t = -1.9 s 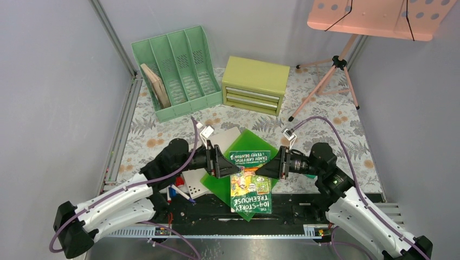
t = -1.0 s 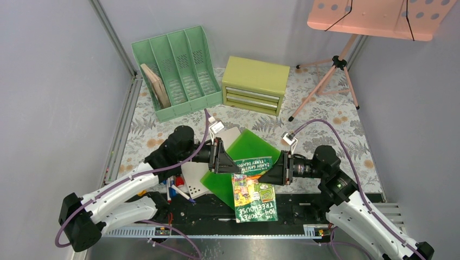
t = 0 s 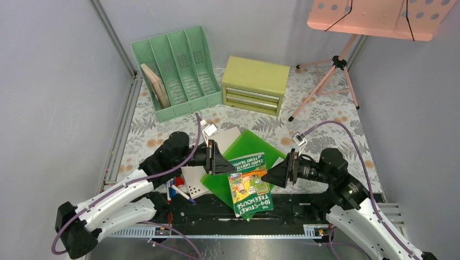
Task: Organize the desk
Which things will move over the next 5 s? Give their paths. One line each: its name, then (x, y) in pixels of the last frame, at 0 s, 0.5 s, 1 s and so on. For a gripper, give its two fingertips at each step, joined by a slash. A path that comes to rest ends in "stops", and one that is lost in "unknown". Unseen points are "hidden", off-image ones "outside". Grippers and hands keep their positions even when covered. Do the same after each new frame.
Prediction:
green Treehouse paperback book: (250, 185) (231, 168) (204, 152) (180, 138) (175, 128) (179, 122) (166, 112) (151, 101) (146, 95) (148, 91) (151, 87)
robot's left gripper: (234, 167)/(236, 168) (216, 158)/(219, 159) (187, 146)/(191, 147) (165, 136)/(170, 136) (166, 123)/(172, 124) (171, 116)/(177, 117) (153, 105)/(159, 104) (135, 96)/(140, 94) (130, 88)/(136, 86) (136, 79)/(141, 77) (140, 77)/(145, 76)
robot's right gripper: (261, 177)/(267, 171) (263, 175)/(270, 170) (261, 175)/(267, 172) (258, 173)/(264, 172) (258, 173)/(266, 173) (260, 174)/(270, 176) (259, 174)/(270, 176) stops

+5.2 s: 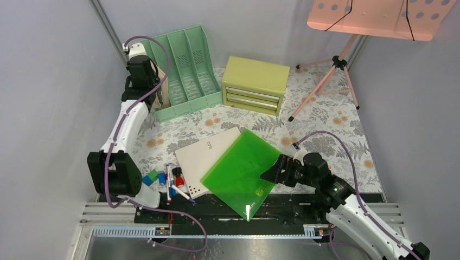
robot's left gripper: (141, 75)/(146, 73) (142, 68)/(147, 66) (143, 67)/(148, 65) (142, 71)/(152, 68) (133, 67)/(151, 59) (144, 79)/(164, 71) (168, 124)/(184, 114) (187, 146)/(199, 135) (199, 162)/(213, 154) (208, 170)/(222, 165) (209, 176)/(220, 174)
robot's right gripper: (261, 176)/(272, 179) (261, 177)/(274, 180) (261, 177)/(274, 179) (261, 177)/(274, 179) (261, 177)/(274, 179) (261, 176)/(273, 178) (262, 179)/(274, 183) (264, 180)/(277, 186) (265, 182)/(278, 190) (263, 180)/(274, 190) (259, 177)/(271, 187)

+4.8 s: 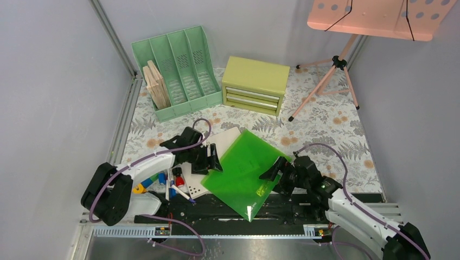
green plastic folder: (245, 174) (246, 174) (246, 173) (246, 171) (250, 164) (251, 160) (252, 160) (251, 161) (246, 163) (240, 164) (236, 164)
robot's left gripper: (209, 173)/(222, 170) (203, 177)/(217, 175) (204, 173)/(218, 171) (214, 173)/(223, 172) (220, 174)/(228, 173) (211, 164)/(223, 163) (205, 157)/(220, 156) (213, 155)/(226, 151) (206, 150)/(215, 143) (212, 147)/(218, 142) (211, 146)/(215, 144)
robot's right gripper: (260, 178)/(271, 189) (258, 174)/(272, 183) (259, 179)/(273, 188) (260, 171)/(269, 178) (258, 172)/(261, 175) (259, 171)/(260, 172) (261, 173)/(262, 173) (261, 176)/(262, 176) (257, 176)/(258, 176) (252, 174)/(253, 174) (252, 177)/(252, 177)

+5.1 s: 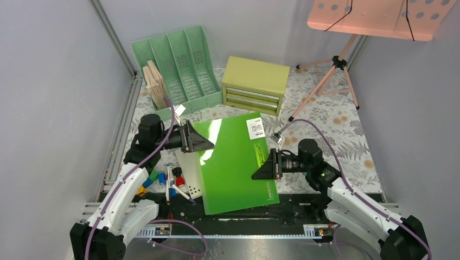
green plastic folder: (236, 164) (236, 167) (236, 169) (233, 168) (227, 158) (198, 125) (172, 97) (169, 89) (171, 84) (167, 74) (156, 65)
robot's left gripper: (211, 146)/(214, 144) (207, 147)/(210, 148) (207, 151)/(207, 152) (206, 151)/(206, 151) (205, 145)/(205, 145) (186, 126)/(187, 126) (153, 109)/(154, 110) (151, 104)/(152, 104) (159, 91)/(160, 91) (155, 79)/(156, 79) (146, 69)/(147, 69)
robot's right gripper: (252, 177)/(252, 177) (254, 181)/(254, 180) (254, 182)/(254, 181) (253, 180)/(259, 178) (262, 173)/(274, 172) (269, 169)/(284, 169) (269, 170)/(284, 170) (269, 173)/(284, 174) (270, 175)/(285, 177) (272, 176)/(285, 178) (272, 178)/(285, 181)

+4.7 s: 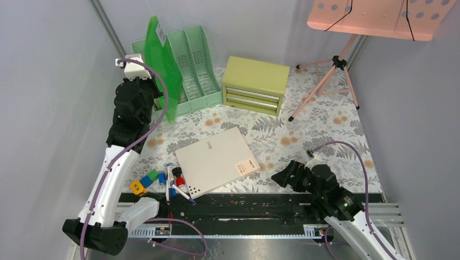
green plastic folder: (162, 69) (151, 63) (157, 63) (159, 62) (159, 60) (160, 59) (163, 60) (165, 65) (165, 69) stops
robot's left gripper: (151, 74)/(152, 74) (146, 67)/(147, 66) (152, 66)/(152, 66) (155, 62)/(155, 62) (155, 58)/(155, 58) (155, 56)/(155, 56) (159, 57)/(159, 57) (160, 63)/(161, 63) (148, 61)/(166, 56) (145, 71)/(167, 67) (152, 105)/(175, 102)

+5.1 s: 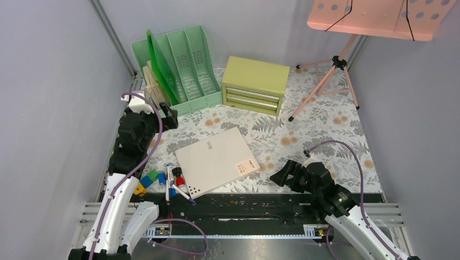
beige notebook: (216, 161) (216, 161) (216, 161) (216, 161) (216, 161) (218, 160) (221, 157) (224, 154) stops
robot's left gripper: (154, 114)/(176, 110) (168, 149)/(186, 140) (183, 172)/(197, 159) (182, 185)/(199, 172) (183, 190)/(202, 179) (187, 188)/(204, 178) (197, 184)/(212, 178) (206, 182)/(221, 177) (200, 180)/(216, 174) (193, 150)/(209, 147) (185, 139)/(194, 137)
robot's right gripper: (270, 178)/(284, 182) (270, 178)/(284, 183) (270, 178)/(284, 183) (265, 174)/(281, 179) (257, 164)/(271, 169) (254, 161)/(267, 166) (253, 161)/(262, 164) (265, 156)/(278, 162) (261, 153)/(274, 158) (263, 160)/(274, 167) (258, 159)/(266, 166)

